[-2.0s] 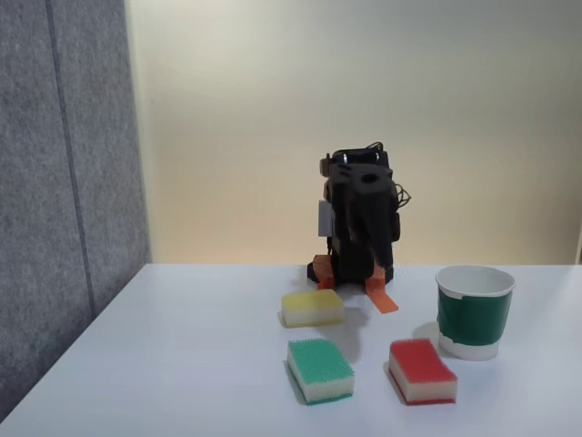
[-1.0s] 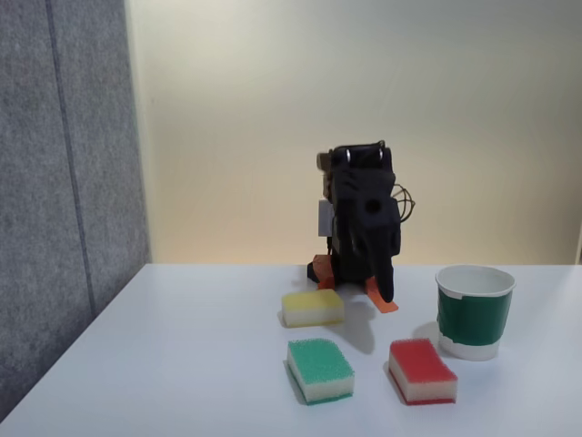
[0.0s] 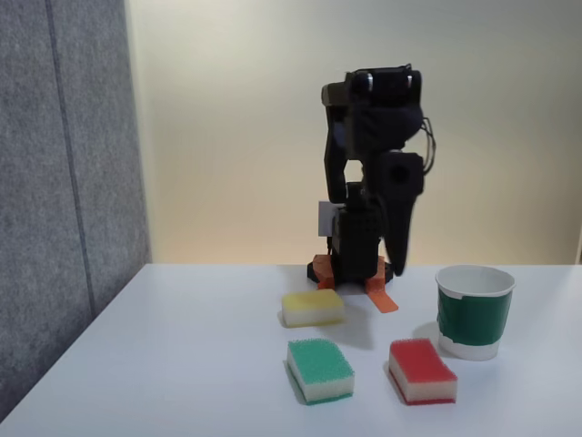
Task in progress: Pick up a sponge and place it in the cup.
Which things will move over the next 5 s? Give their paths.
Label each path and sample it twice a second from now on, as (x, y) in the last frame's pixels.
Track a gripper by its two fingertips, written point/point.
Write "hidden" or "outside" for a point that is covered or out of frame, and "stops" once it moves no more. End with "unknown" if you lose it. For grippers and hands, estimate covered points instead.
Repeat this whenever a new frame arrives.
black robot gripper: (396, 274)/(400, 275) (388, 271)/(393, 272) (417, 288)/(422, 289) (438, 320)/(442, 321) (454, 324)/(461, 329) (464, 319)/(472, 326) (450, 311)/(458, 316) (435, 325)/(446, 328) (418, 330)/(436, 334) (400, 338)/(440, 344) (382, 346)/(444, 354)

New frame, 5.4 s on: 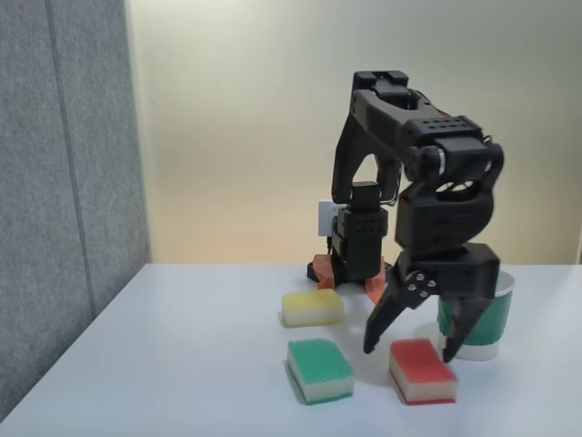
red and white sponge: (422, 371) (429, 366) (436, 361) (443, 355) (442, 311) (447, 272) (469, 261) (475, 254) (484, 260) (493, 269) (495, 277)
green and white paper cup: (474, 311) (474, 311) (474, 311) (474, 311) (474, 311) (474, 311) (474, 311) (474, 311) (480, 311) (487, 311) (492, 315)
black robot gripper: (367, 352)/(447, 361) (387, 352)/(451, 359) (407, 352)/(455, 356) (427, 352)/(459, 353) (426, 305)/(460, 307) (429, 261)/(463, 265) (452, 250)/(486, 254) (458, 244)/(490, 249) (469, 248)/(494, 253) (481, 255)/(499, 259) (462, 257)/(500, 262)

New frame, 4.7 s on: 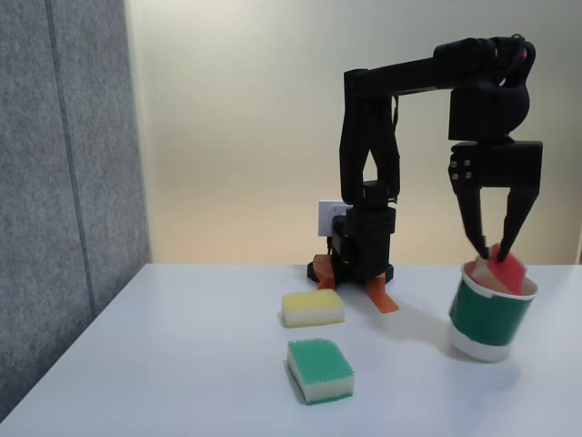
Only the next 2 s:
black robot gripper: (486, 258)/(500, 261) (446, 257)/(499, 262) (491, 250)/(499, 254) (521, 257)/(532, 261) (545, 263)/(558, 267)

